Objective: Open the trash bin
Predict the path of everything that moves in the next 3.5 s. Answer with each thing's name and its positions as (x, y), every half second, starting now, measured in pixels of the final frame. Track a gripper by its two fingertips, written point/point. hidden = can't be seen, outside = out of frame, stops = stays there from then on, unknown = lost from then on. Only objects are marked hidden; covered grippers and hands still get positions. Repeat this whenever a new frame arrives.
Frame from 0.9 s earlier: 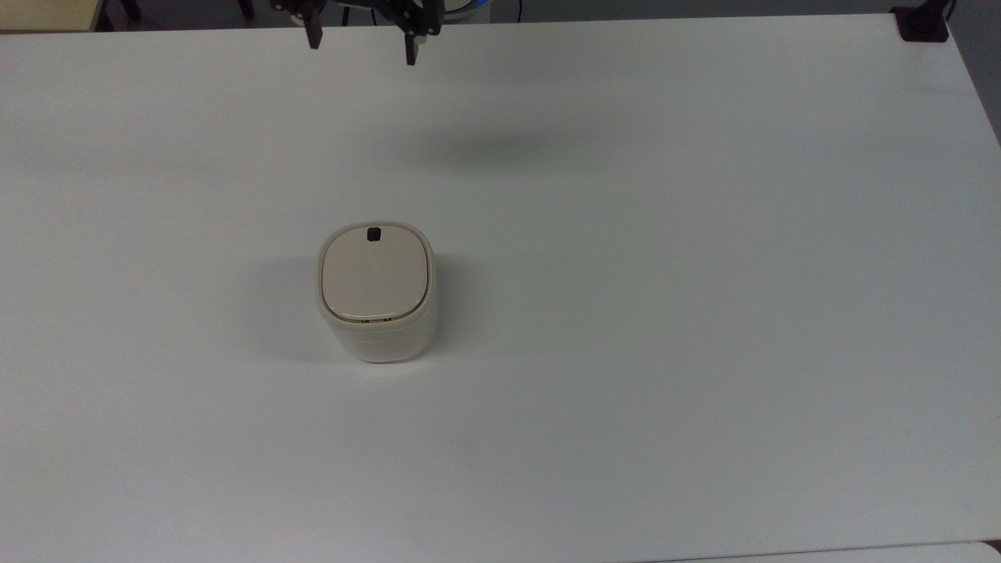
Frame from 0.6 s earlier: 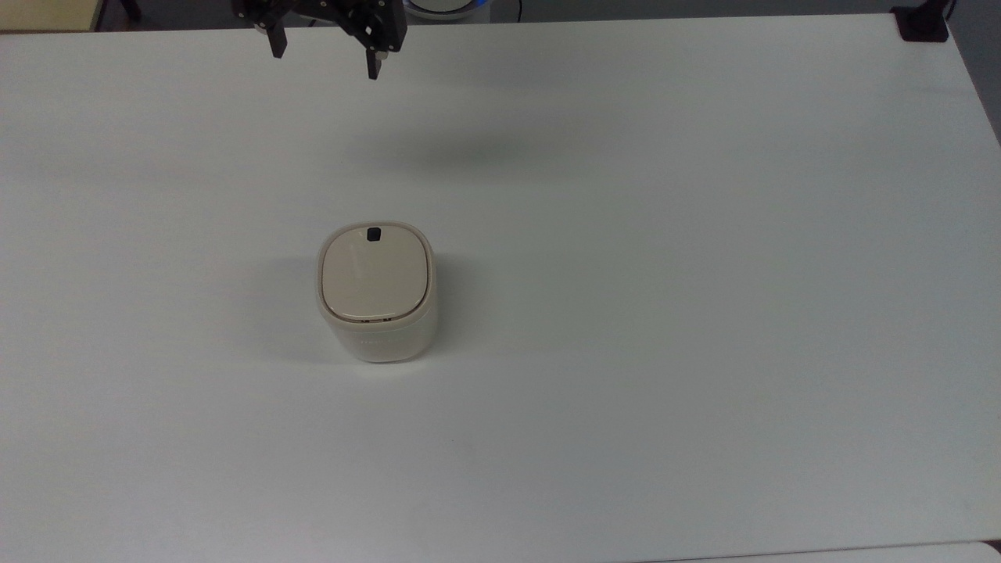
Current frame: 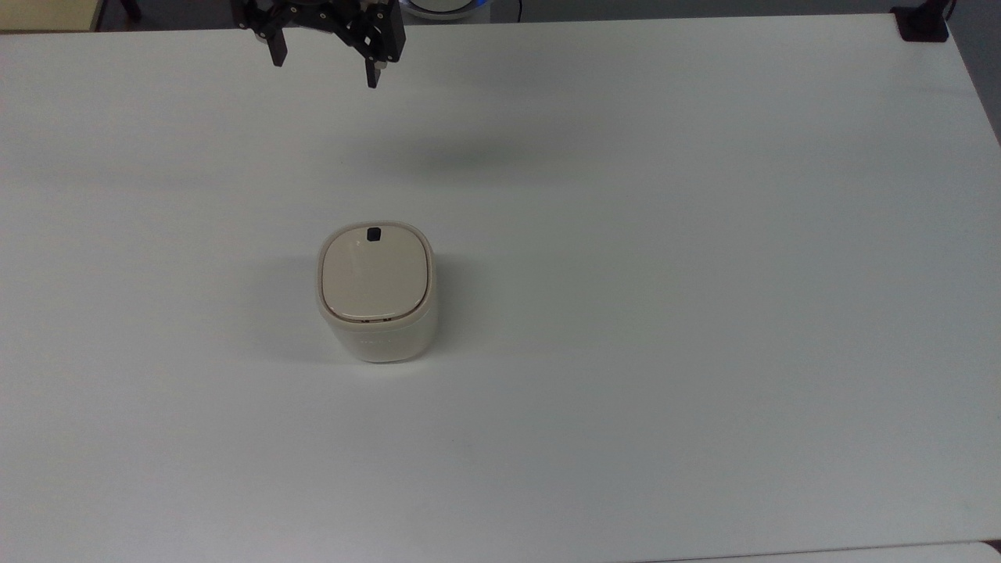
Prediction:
gripper: (289, 66)/(372, 85) (294, 76)/(377, 94) (302, 88)/(383, 104) (338, 141)/(372, 145) (381, 217)/(381, 217) (400, 258)/(401, 258) (397, 250)/(399, 250) (354, 139)/(407, 142)

